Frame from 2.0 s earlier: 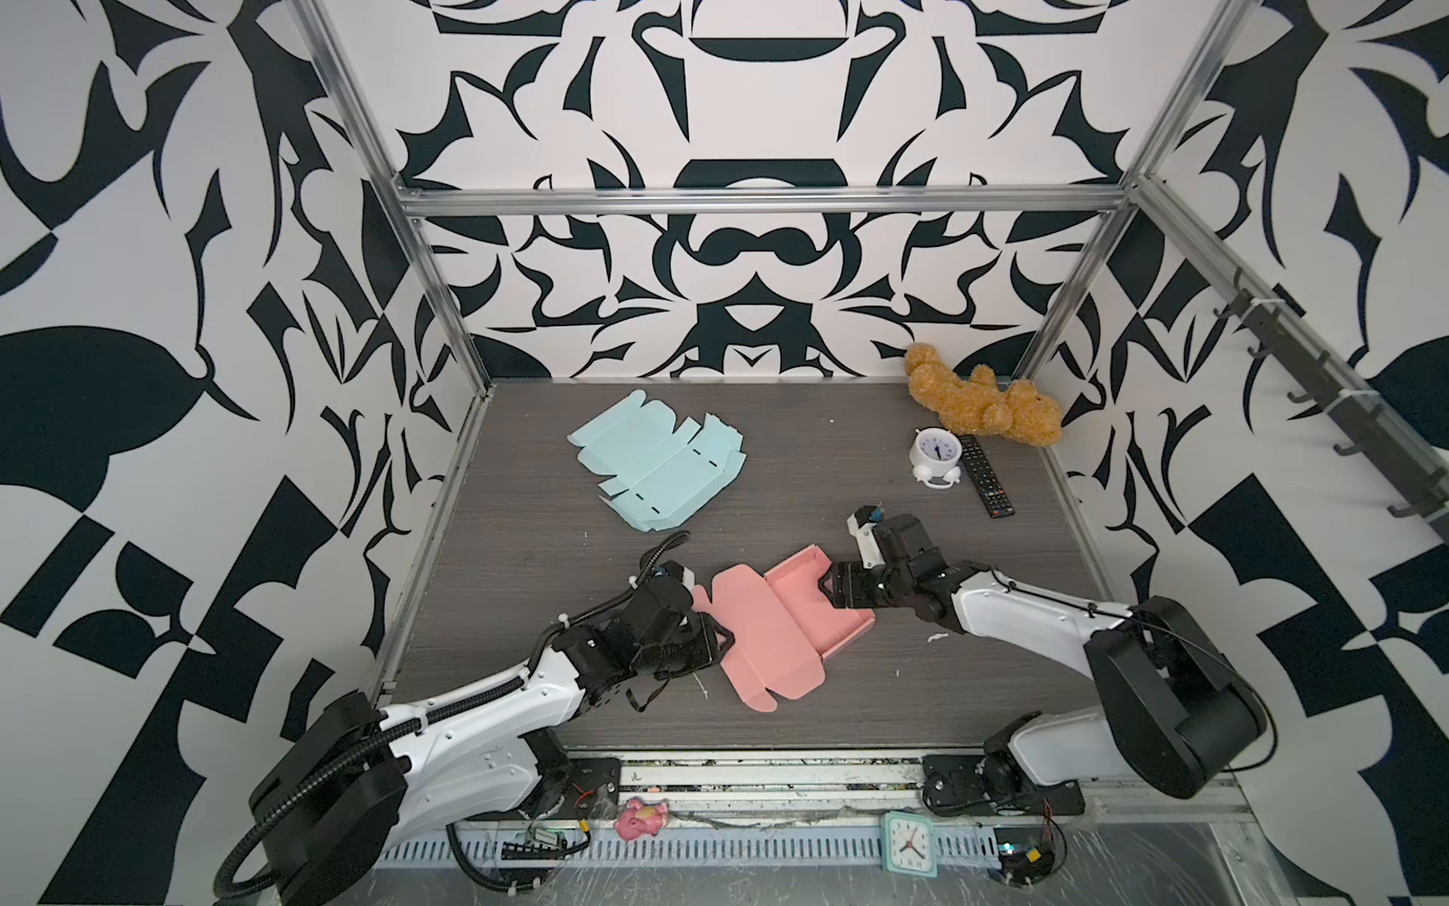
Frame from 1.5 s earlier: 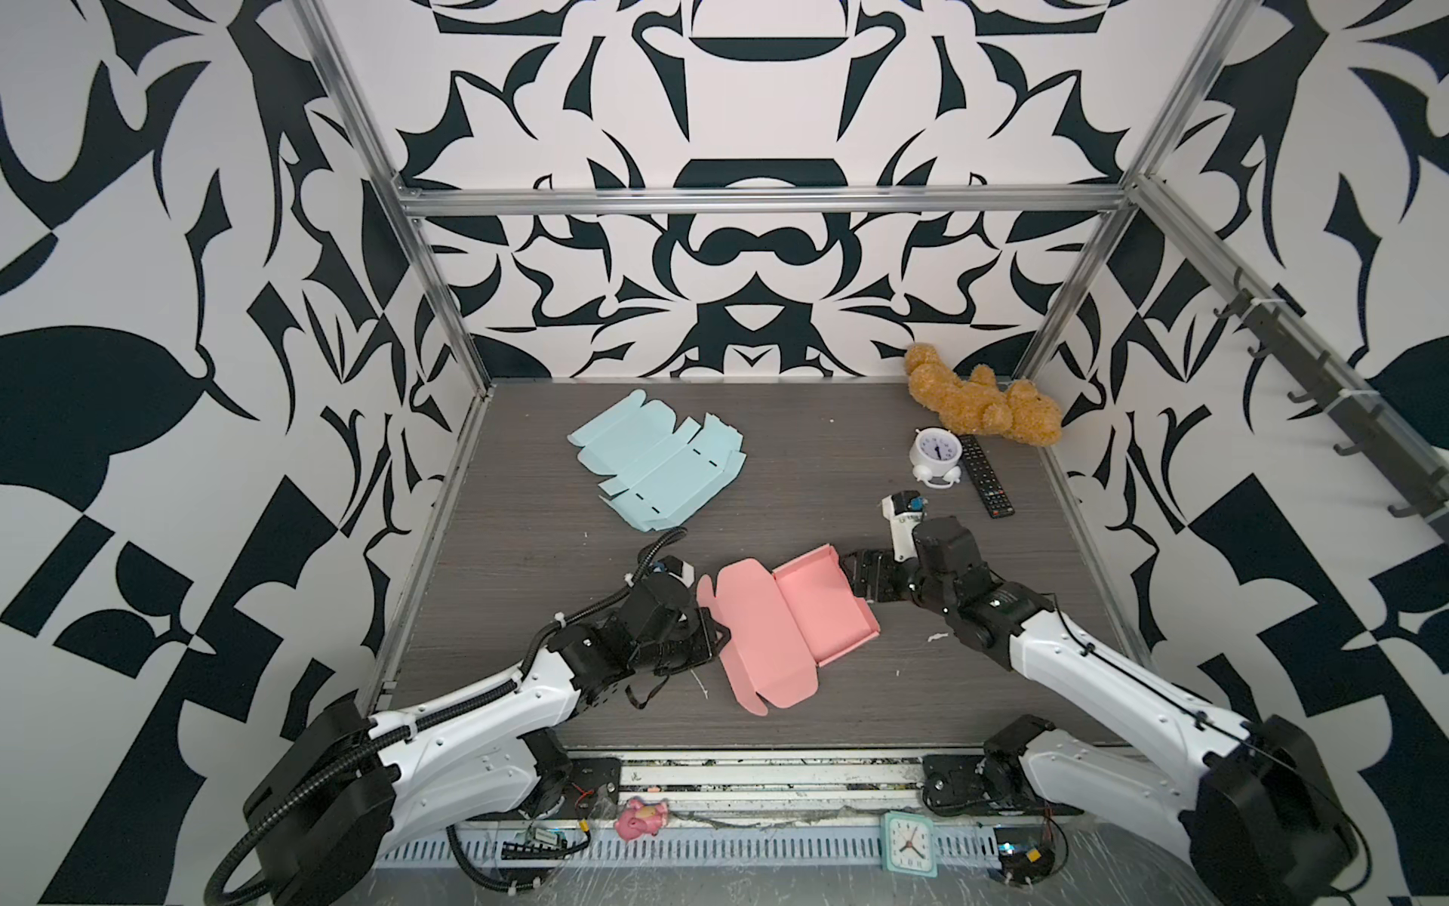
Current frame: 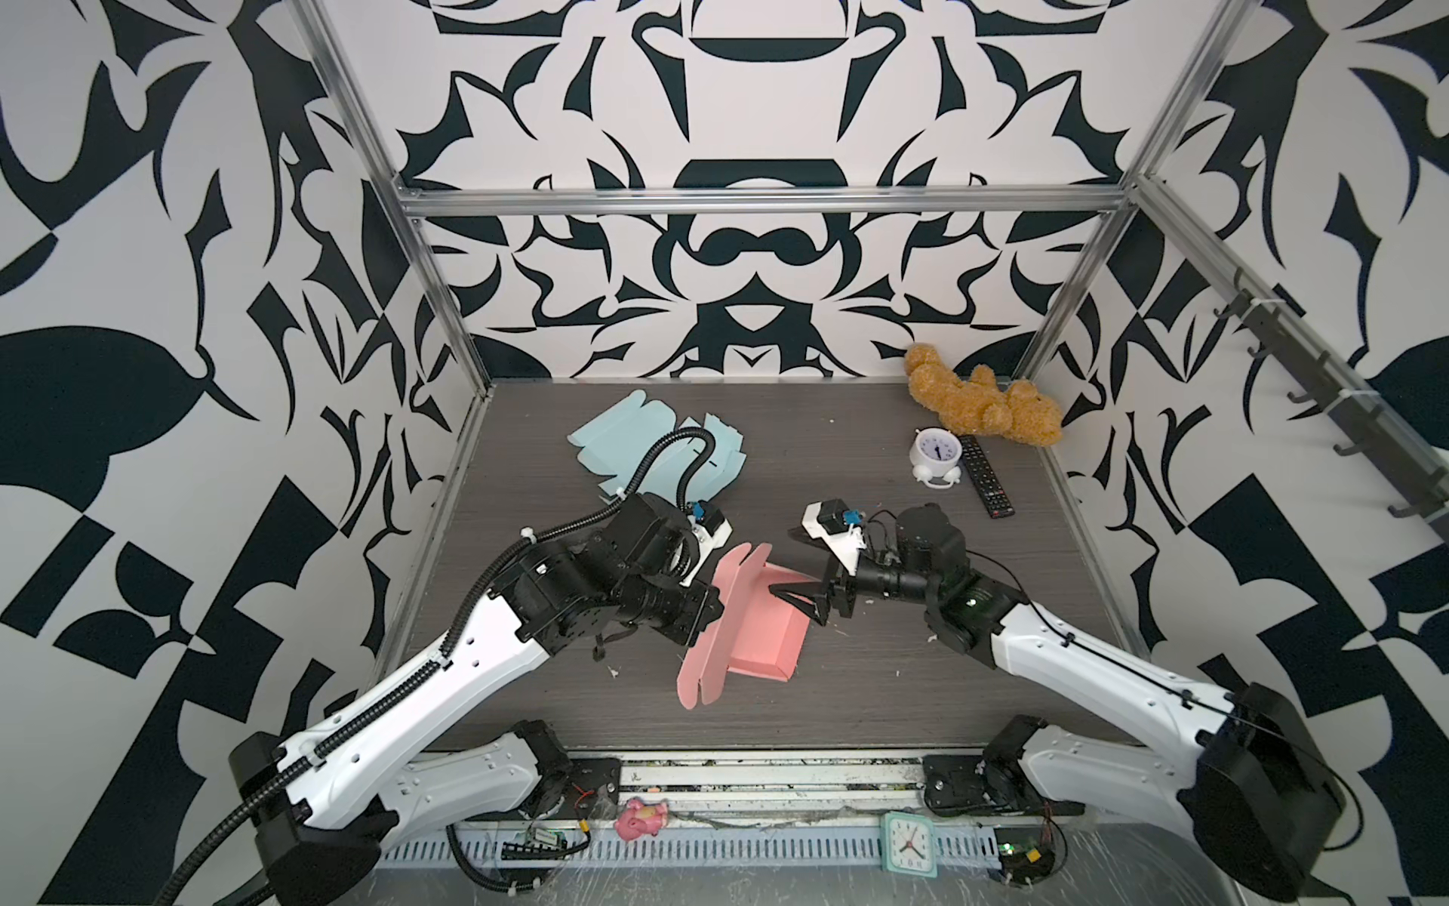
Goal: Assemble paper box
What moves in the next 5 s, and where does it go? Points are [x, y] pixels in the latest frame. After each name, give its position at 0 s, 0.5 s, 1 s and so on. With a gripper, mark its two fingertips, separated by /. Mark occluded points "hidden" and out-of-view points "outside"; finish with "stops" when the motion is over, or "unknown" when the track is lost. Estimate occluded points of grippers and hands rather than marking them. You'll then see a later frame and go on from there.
left gripper: [716, 618]/[722, 600] [714, 618]/[720, 600] [711, 617]/[720, 598] [710, 613]/[719, 595] [709, 607]/[718, 589] [711, 609]/[718, 589] [688, 605]/[695, 584] stops
right gripper: [770, 587]/[813, 618] [756, 588]/[805, 612] [756, 585]/[804, 608] [759, 580]/[808, 606] [761, 575]/[811, 605] [779, 573]/[820, 605] [795, 571]/[824, 605] [803, 574]/[827, 606] stops

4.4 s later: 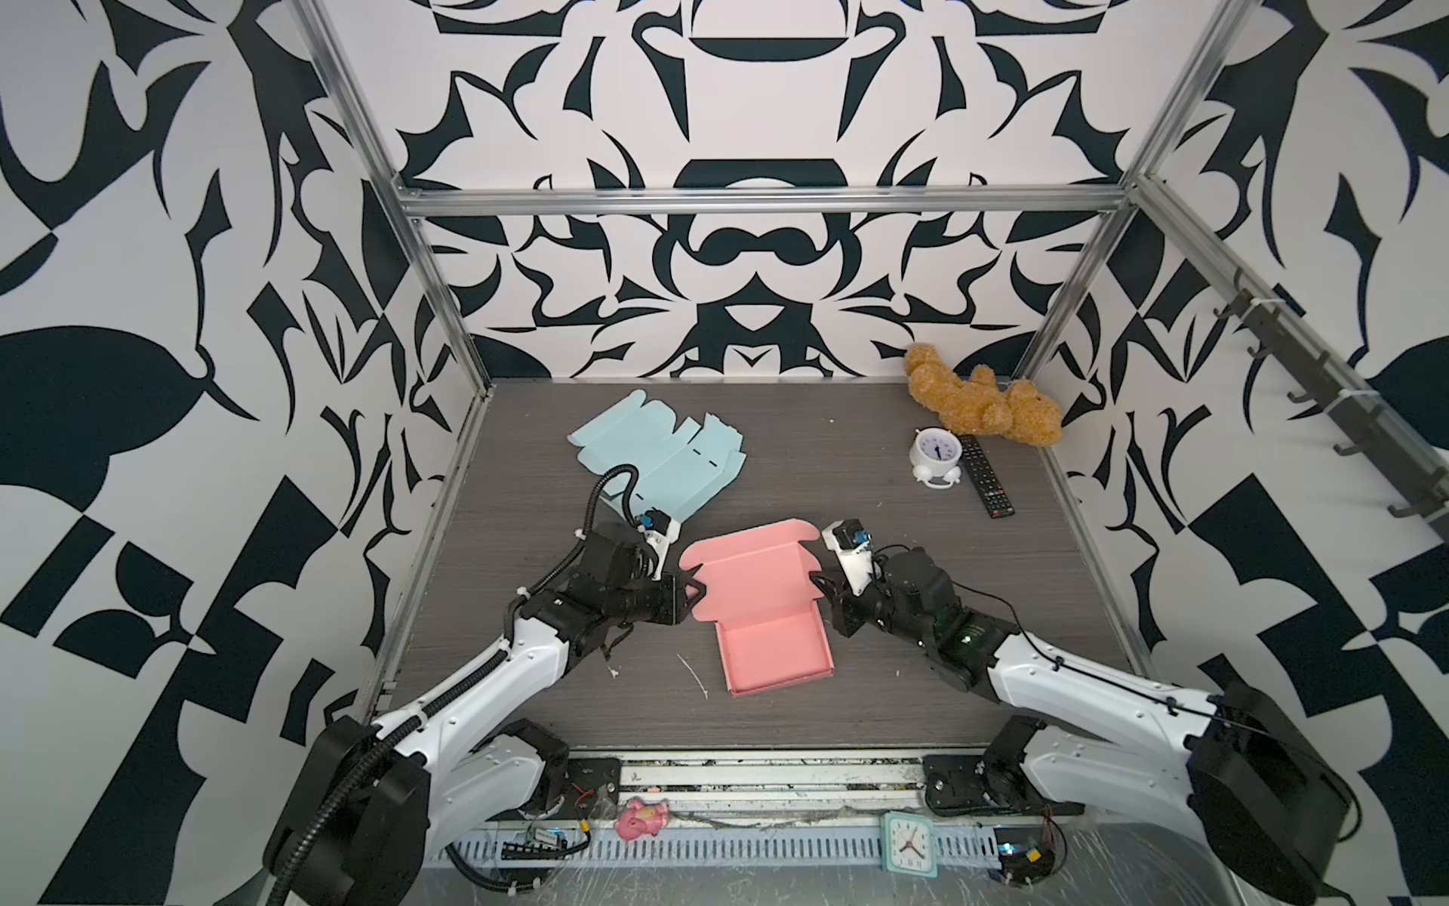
pink paper box: [758, 605] [756, 602] [756, 600] [756, 598] [756, 597] [754, 592] [752, 579] [764, 563] [783, 556] [795, 558] [800, 561]
left gripper: [697, 602]/[704, 587] [693, 602]/[700, 587] [691, 605]/[697, 589] [693, 605]/[700, 591] [693, 605]/[700, 591] [693, 594]/[699, 579] [699, 569]/[704, 551] [719, 555]/[723, 537] [744, 558]/[746, 540] [759, 575]/[761, 556] [767, 593]/[767, 575]
right gripper: [808, 573]/[831, 607] [808, 573]/[831, 607] [799, 569]/[824, 600] [790, 557]/[815, 591] [790, 553]/[815, 588] [793, 551]/[817, 587] [800, 551]/[820, 586] [810, 545]/[823, 582] [823, 541]/[830, 578] [832, 547]/[834, 584] [840, 556]/[841, 592]

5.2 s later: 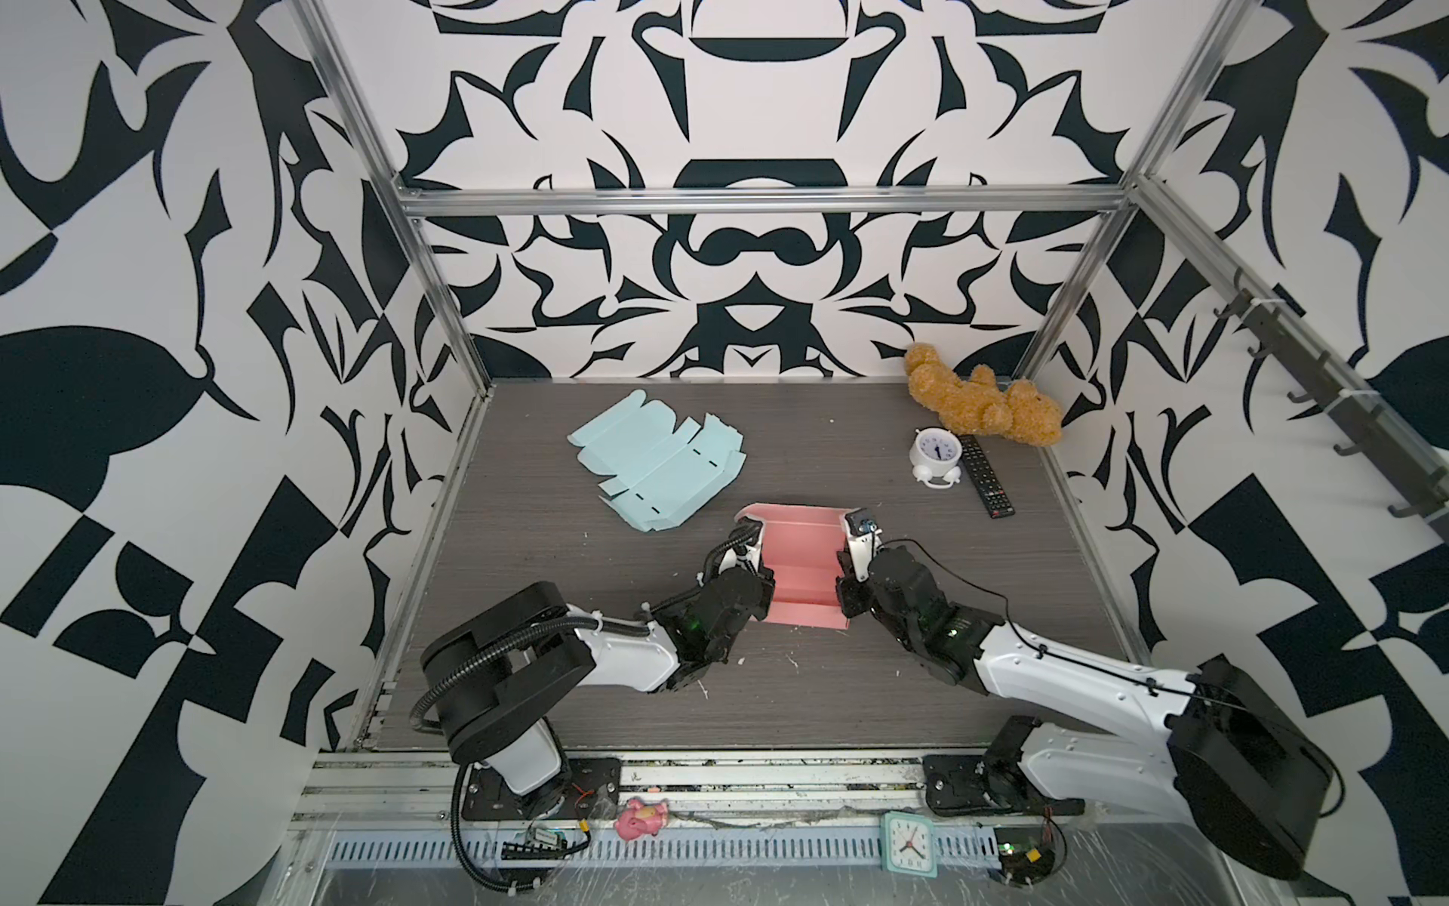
pink paper box: [801, 564] [807, 572] [817, 588] [824, 602] stops
left gripper: [770, 596]/[770, 578] [777, 607]/[776, 588] [789, 624]/[787, 604] [801, 638]/[796, 617] [806, 641]/[799, 620] [810, 645]/[801, 623] [808, 658]/[812, 627] [798, 684]/[811, 644] [778, 631]/[800, 586] [766, 562]/[778, 529] [773, 550]/[784, 525]
right gripper: [840, 557]/[842, 593] [842, 565]/[845, 600] [846, 579]/[853, 611] [851, 586]/[858, 618] [858, 597]/[866, 629] [873, 600]/[882, 634] [882, 596]/[891, 632] [881, 577]/[892, 615] [845, 546]/[865, 586] [840, 514]/[858, 546] [835, 514]/[855, 545]

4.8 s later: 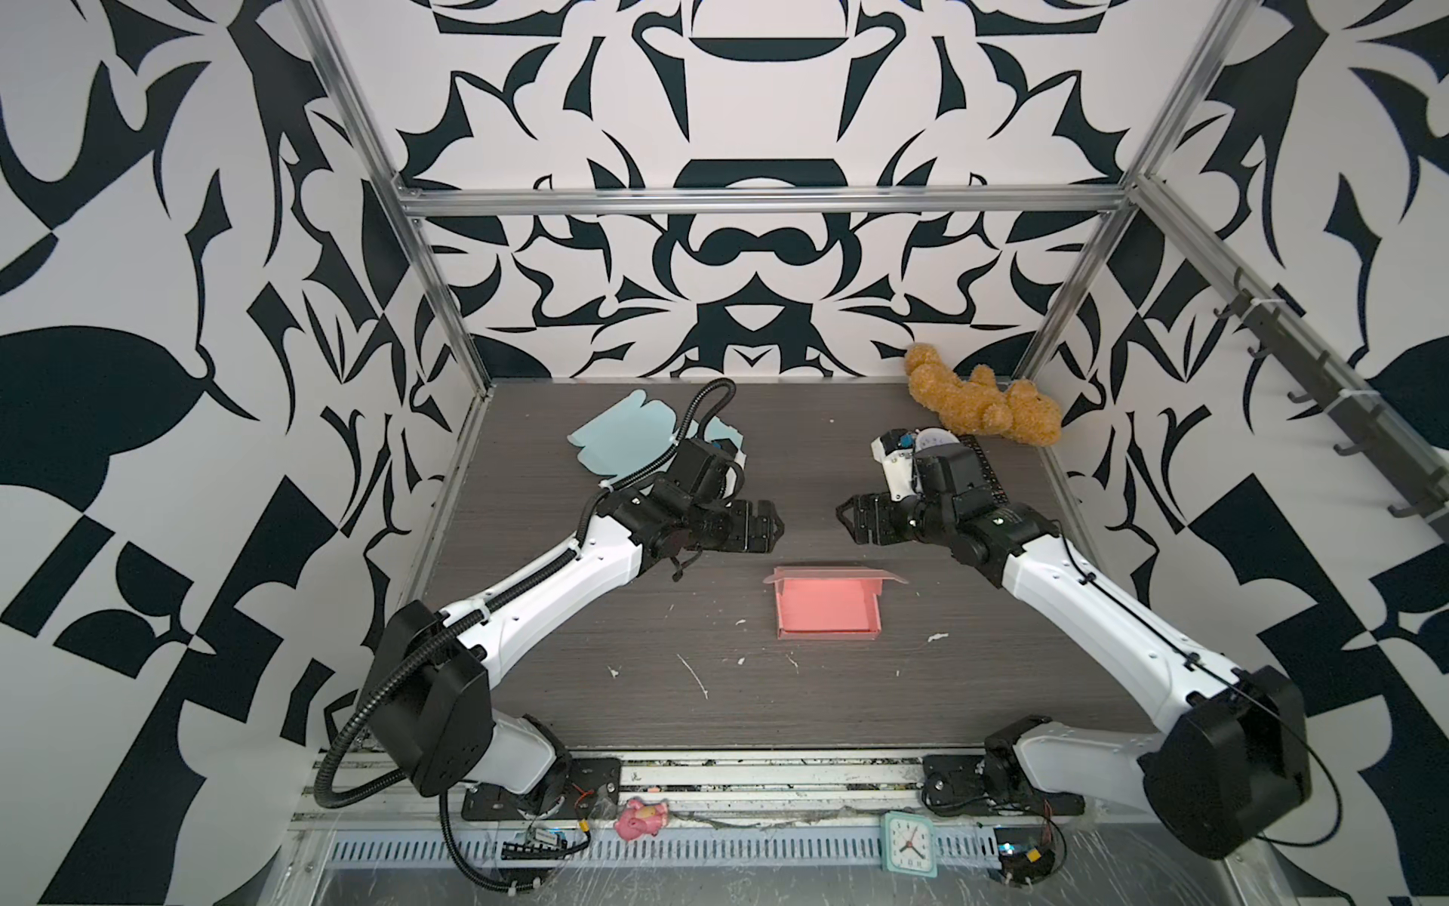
left gripper: [770, 548]/[781, 523] [779, 553]/[790, 530] [779, 568]/[789, 548] [781, 582]/[790, 564] [782, 593]/[791, 575] [778, 602]/[787, 584] [777, 606]/[786, 587] stops
right gripper: [835, 510]/[856, 541] [835, 523]/[854, 553] [845, 550]/[862, 580] [848, 575]/[864, 604] [841, 593]/[859, 621] [841, 601]/[859, 630] [845, 609]/[862, 636] stops

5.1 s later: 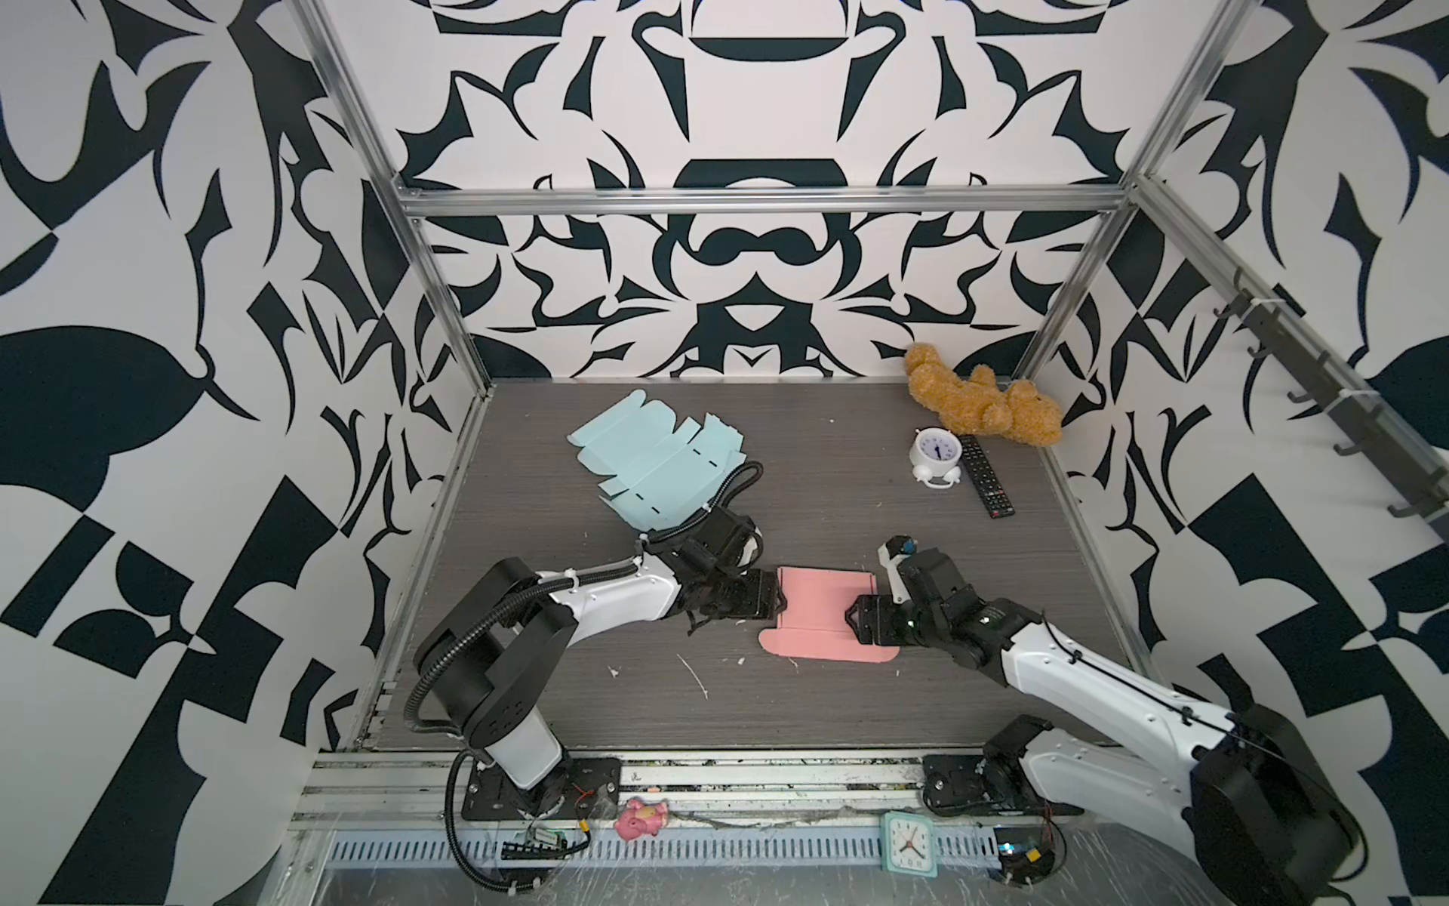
pink paper box: [826, 616] [826, 616] [805, 616] [780, 616] stops
left gripper: [777, 614]/[786, 598] [781, 612]/[792, 596] [770, 614]/[782, 598] [744, 628]/[755, 609] [739, 640]/[751, 618] [733, 652]/[747, 627] [736, 668]/[749, 642] [741, 676]/[752, 650] stops
right gripper: [844, 614]/[860, 641] [833, 614]/[849, 641] [809, 615]/[827, 642] [788, 613]/[803, 640] [798, 619]/[814, 649] [808, 625]/[824, 657] [803, 644]/[820, 674] [797, 655]/[816, 685] [792, 658]/[810, 687] [786, 660]/[806, 690] [781, 661]/[801, 691]

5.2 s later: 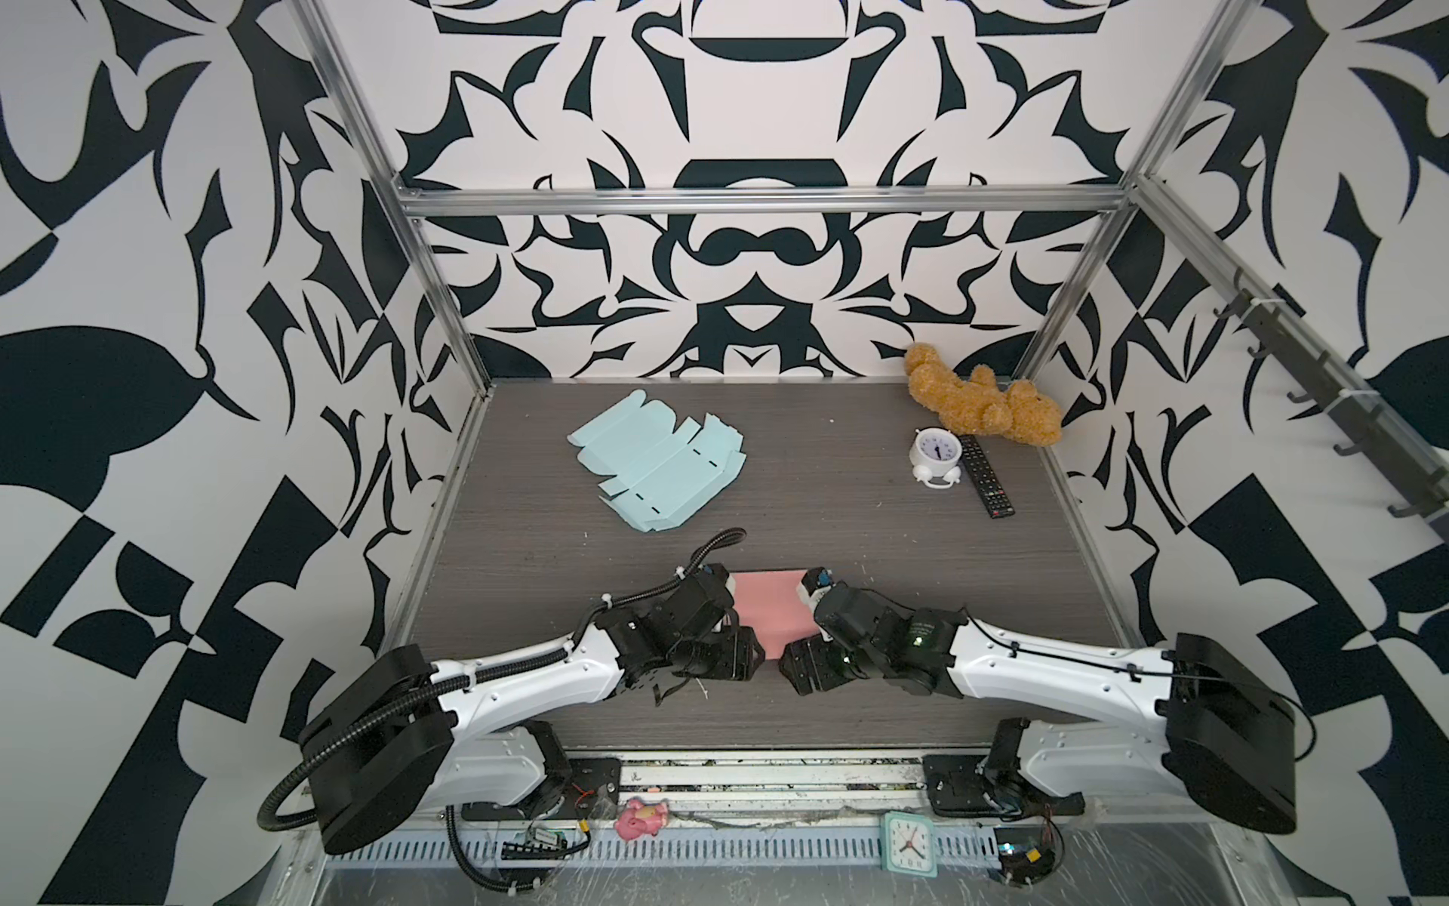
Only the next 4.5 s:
left gripper: [752, 675]/[763, 652] [750, 676]/[761, 653] [747, 677]/[759, 654] [747, 679]/[758, 655] [747, 679]/[758, 655] [745, 679]/[758, 652] [757, 622]/[769, 595] [766, 582]/[778, 562] stops

